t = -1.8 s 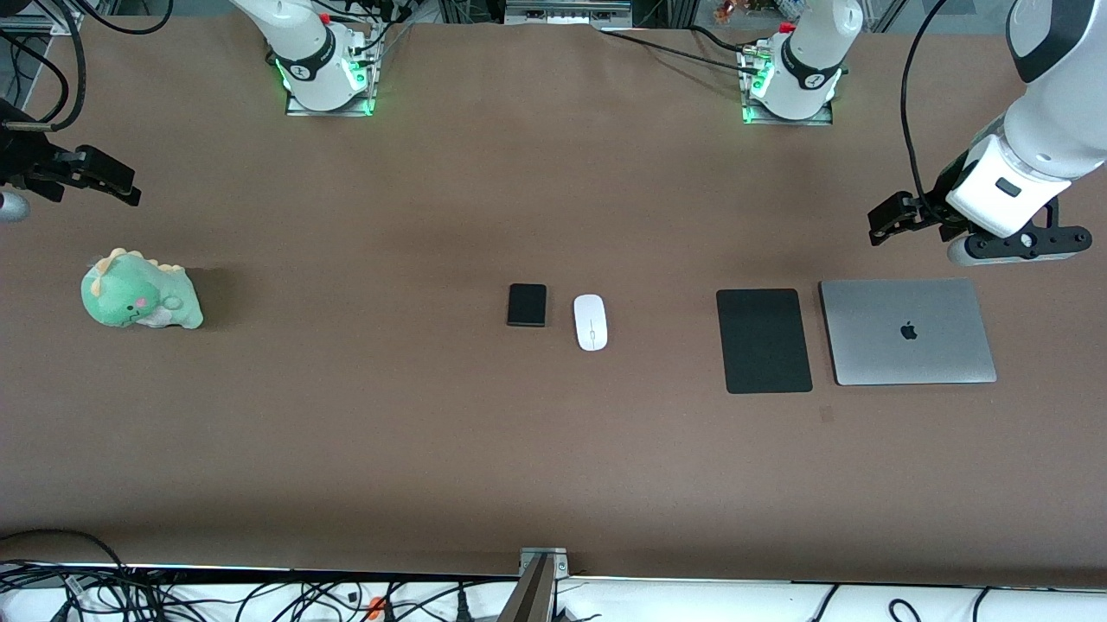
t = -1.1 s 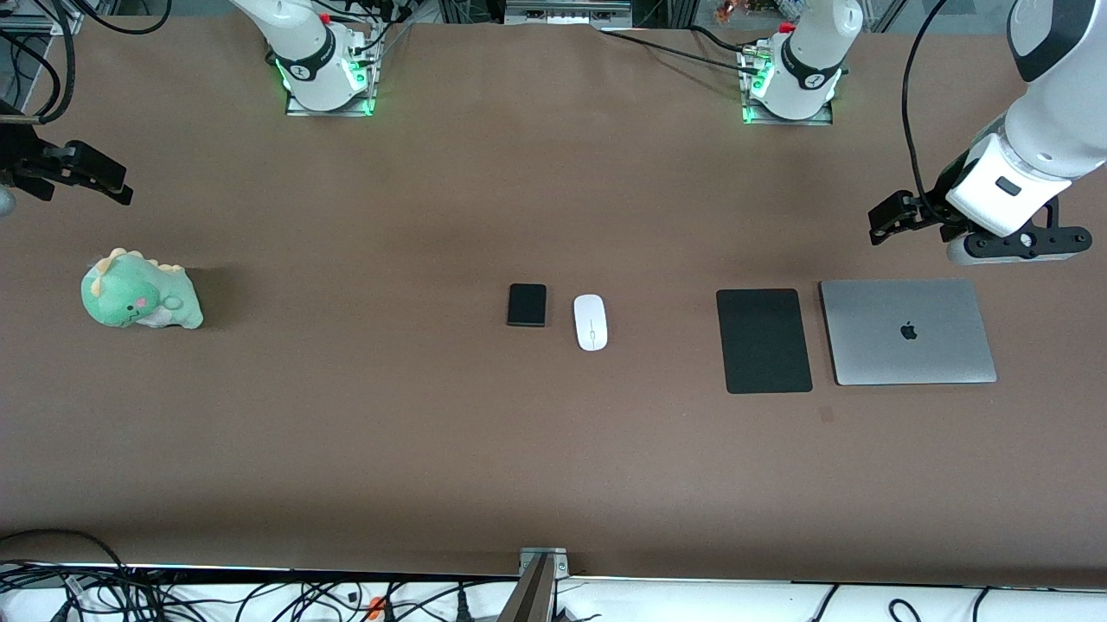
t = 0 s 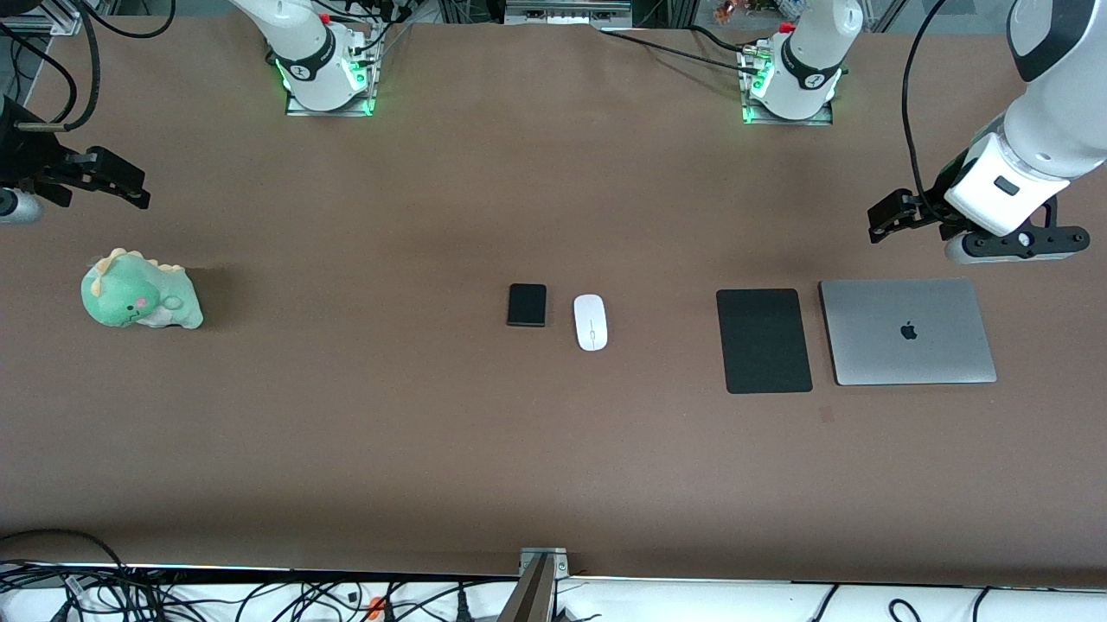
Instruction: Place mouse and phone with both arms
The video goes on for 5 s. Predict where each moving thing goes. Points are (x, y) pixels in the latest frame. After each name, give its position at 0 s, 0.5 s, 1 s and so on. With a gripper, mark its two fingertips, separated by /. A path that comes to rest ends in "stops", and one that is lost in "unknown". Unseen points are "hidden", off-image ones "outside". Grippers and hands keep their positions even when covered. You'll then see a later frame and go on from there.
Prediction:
white computer mouse: (590, 321) (590, 321) (590, 321) (590, 321) (590, 321) (590, 321) hidden hidden hidden hidden (685, 347)
robot's left gripper: (874, 236)/(938, 233) (873, 236)/(938, 233) (873, 236)/(938, 233) (847, 244)/(909, 243) (727, 281)/(781, 281) (615, 298)/(663, 293) (568, 312)/(613, 306) (561, 322)/(605, 315) (567, 323)/(604, 318) (573, 324)/(601, 320) (622, 356)/(651, 353)
robot's right gripper: (73, 201)/(144, 203) (81, 205)/(152, 207) (81, 205)/(152, 207) (87, 207)/(157, 208) (110, 215)/(177, 216) (151, 236)/(213, 238) (226, 261)/(285, 270) (300, 292)/(352, 308) (356, 314)/(405, 328) (397, 336)/(444, 346) (411, 338)/(459, 344)

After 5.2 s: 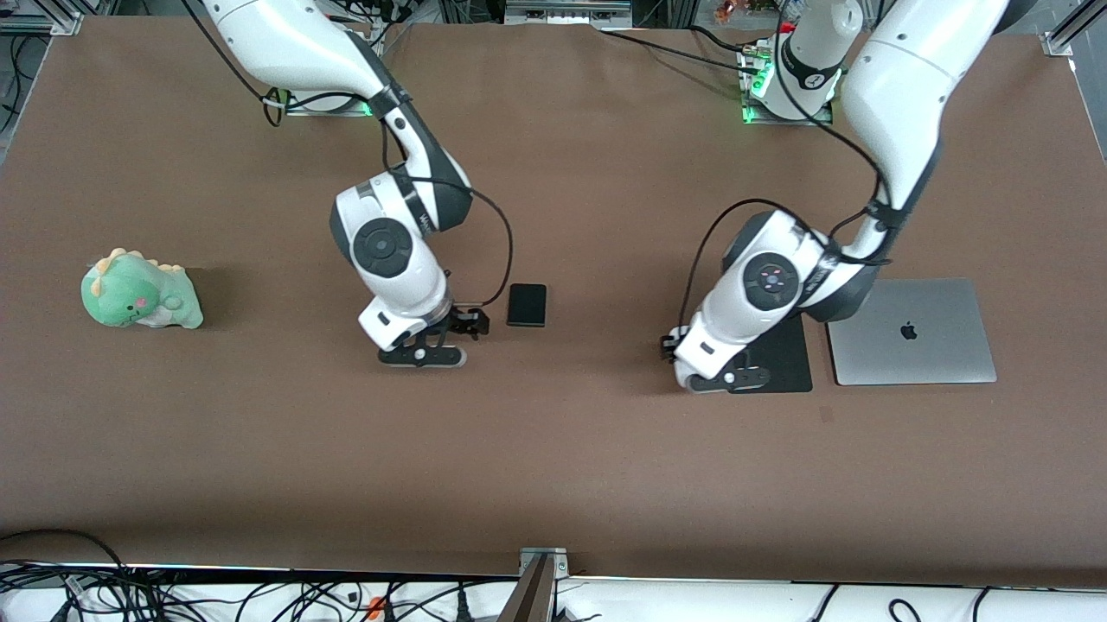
white computer mouse: (685, 347) (747, 339) (770, 339) stops
small black phone: (528, 304) (528, 304) (528, 304) (528, 304) (528, 304) (528, 304) (515, 313) (463, 331) (381, 334) (302, 319) (272, 311)
robot's left gripper: (669, 357)/(699, 354) (738, 340)/(767, 338) (750, 340)/(782, 338) (764, 357)/(808, 353) (805, 346)/(857, 342) (872, 278)/(937, 272) (919, 238)/(992, 232) (922, 214)/(998, 206) stops
robot's right gripper: (423, 335)/(472, 336) (474, 319)/(521, 317) (496, 319)/(540, 321) (503, 316)/(546, 318) (503, 315)/(546, 318) (507, 315)/(544, 317) (503, 319)/(539, 322) (437, 345)/(476, 345) (357, 355)/(397, 355) (274, 334)/(313, 333) (243, 313)/(279, 313)

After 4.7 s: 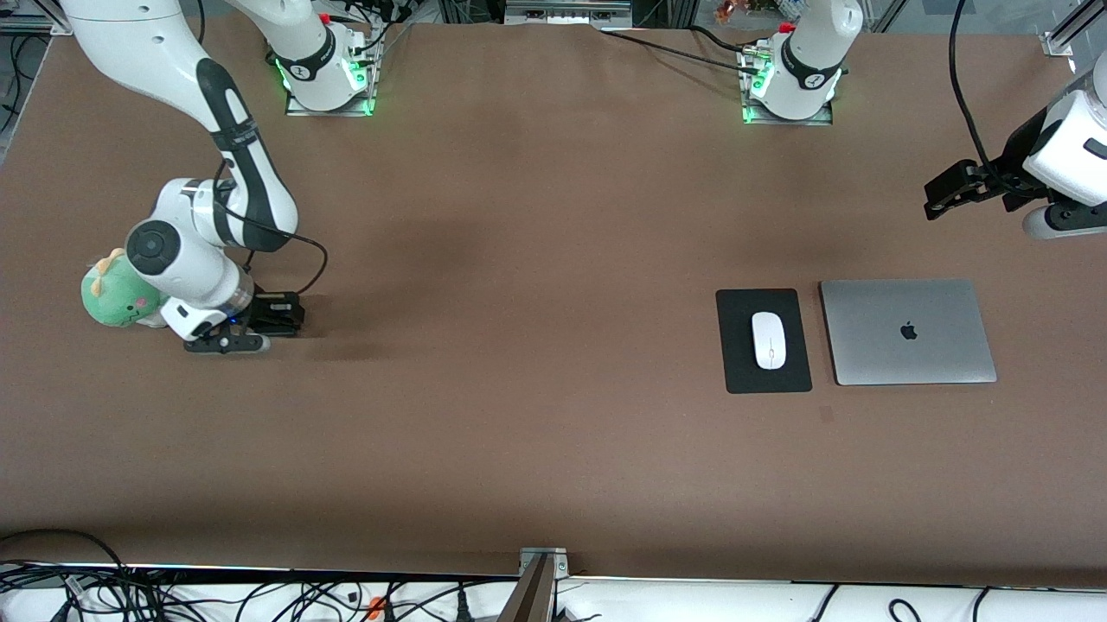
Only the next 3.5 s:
robot's right gripper: (256, 325)/(293, 324) (246, 313)/(281, 312) (240, 313)/(274, 310) (235, 319)/(277, 314) (232, 314)/(274, 308) (185, 277)/(232, 275) (113, 227)/(171, 225) (75, 185)/(138, 189)

